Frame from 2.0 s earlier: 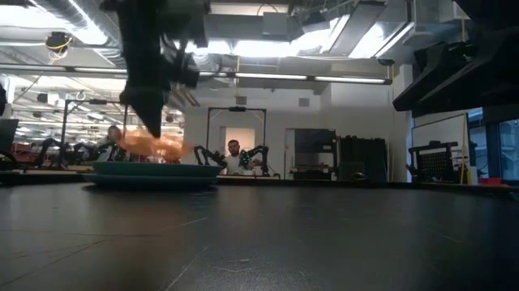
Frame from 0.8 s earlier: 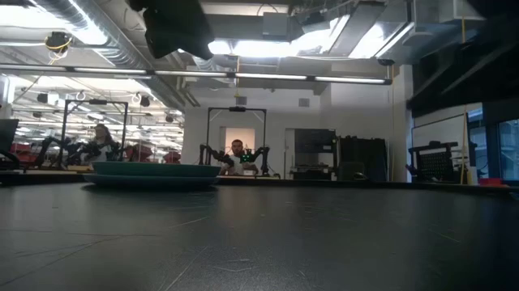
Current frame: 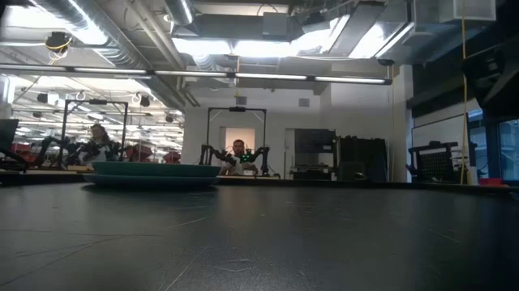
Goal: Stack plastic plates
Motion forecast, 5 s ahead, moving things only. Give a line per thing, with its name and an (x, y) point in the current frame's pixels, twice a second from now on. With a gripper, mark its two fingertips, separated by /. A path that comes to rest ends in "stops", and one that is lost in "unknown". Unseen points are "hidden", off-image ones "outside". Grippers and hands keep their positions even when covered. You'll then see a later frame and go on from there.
translucent green plate: hidden hidden hidden (21, 189) (159, 110) hidden hidden hidden hidden hidden hidden
left gripper: outside outside outside outside (174, 86)/(171, 83) (163, 116)/(160, 113) (149, 153)/(146, 150) (183, 139)/(180, 131) (228, 112)/(225, 97) (247, 103)/(244, 84) (247, 106)/(245, 83)
right gripper: outside outside (475, 131)/(471, 126) (477, 133)/(472, 128) (465, 127)/(458, 121) (462, 136)/(456, 130) (462, 149)/(456, 142) outside outside outside outside

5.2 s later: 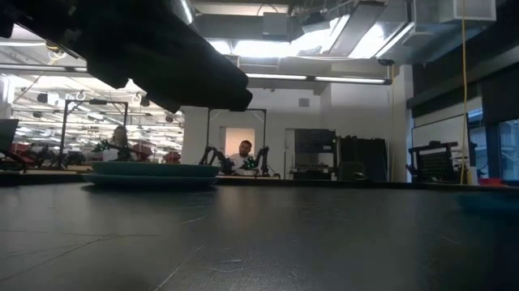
translucent blue plate: (496, 204) (442, 197) (421, 207) (421, 209) (421, 209) (411, 201) (364, 166) (306, 134) (204, 116) (159, 138) (139, 158)
left gripper: (247, 107)/(245, 83) (245, 102)/(242, 80) (262, 97)/(262, 75) (324, 94)/(332, 72) (394, 141)/(401, 120) (417, 211)/(411, 192) (371, 157)/(371, 144) (314, 111)/(318, 104) (210, 99)/(213, 94) (167, 132)/(168, 128) (157, 147)/(157, 143)

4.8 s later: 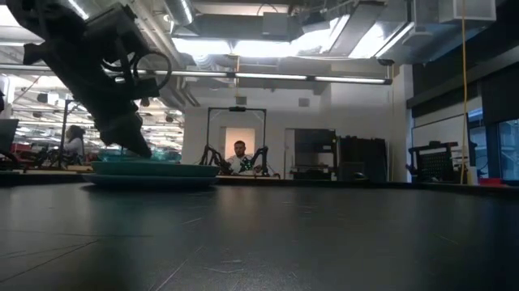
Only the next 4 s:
left gripper: (149, 158)/(150, 154) (168, 131)/(167, 126) (186, 103)/(185, 98) (182, 89)/(180, 85) (164, 85)/(161, 80) (149, 80)/(147, 75) (142, 81)/(140, 76) stops
right gripper: outside outside (368, 108)/(364, 103) (382, 99)/(378, 94) (405, 85)/(402, 79) (409, 81)/(406, 76) stops

